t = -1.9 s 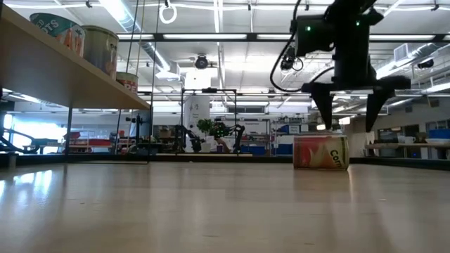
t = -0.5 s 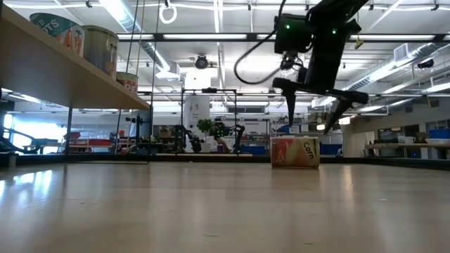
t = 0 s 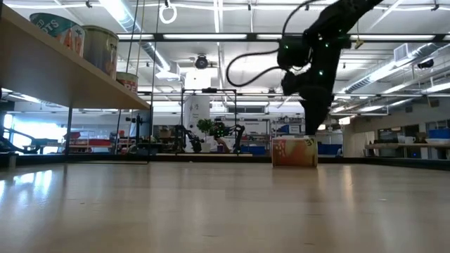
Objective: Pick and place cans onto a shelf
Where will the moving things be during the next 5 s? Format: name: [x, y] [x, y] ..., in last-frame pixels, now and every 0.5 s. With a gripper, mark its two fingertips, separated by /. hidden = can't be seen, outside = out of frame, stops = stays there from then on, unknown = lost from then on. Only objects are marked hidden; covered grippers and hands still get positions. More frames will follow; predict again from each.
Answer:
red and yellow corn can: [295, 152] [290, 152] [289, 151] [300, 124] [311, 101] [294, 106] [259, 120] [224, 134] stops
robot's left gripper: outside outside outside outside outside outside outside outside outside [192, 83]/[168, 66] [200, 114]/[182, 108]
robot's right gripper: [307, 135]/[311, 135] [292, 146]/[295, 145] [291, 167]/[303, 166] [301, 128]/[324, 136] [302, 82]/[356, 97] [270, 65]/[374, 97] [223, 39]/[299, 90] outside/[257, 24] outside outside outside

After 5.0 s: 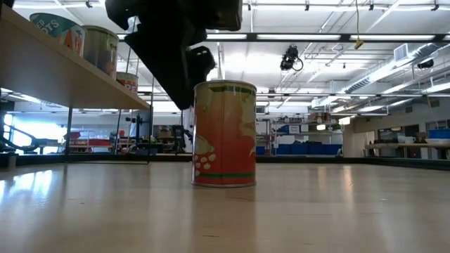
red and yellow corn can: [224, 134] [259, 133] [293, 133] [328, 132] [313, 132] [287, 112] hidden hidden [35, 1] [24, 3] [21, 3]
robot's left gripper: [200, 114]/[182, 108] [247, 121]/[246, 111] [296, 98]/[311, 77] [310, 112]/[329, 96] [314, 109]/[335, 92] [301, 120]/[314, 111] [240, 0]/outside outside outside outside outside
robot's right gripper: outside outside outside [407, 4]/[401, 46] [356, 110]/[365, 130] [367, 67]/[374, 100] outside/[353, 40] [313, 12]/[331, 45] [295, 21]/[318, 50] stops

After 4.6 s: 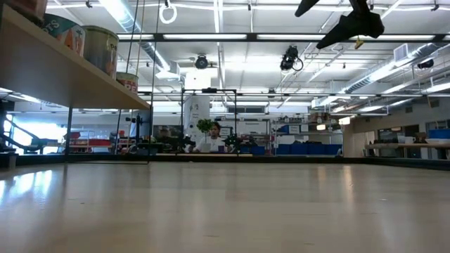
robot's right gripper: [297, 18]/[318, 48] [297, 18]/[318, 48] [295, 14]/[316, 46] [295, 14]/[316, 46] outside/[299, 28] outside/[278, 3] outside outside/[266, 4] outside outside/[251, 4] outside

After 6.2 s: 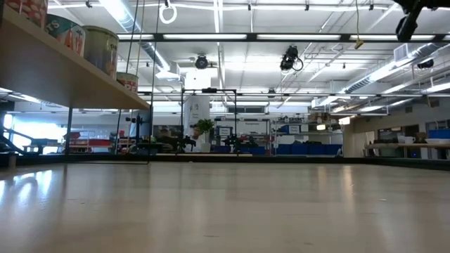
robot's right gripper: outside outside [352, 28]/[352, 29] [350, 33]/[350, 35] [349, 38]/[349, 39] stops

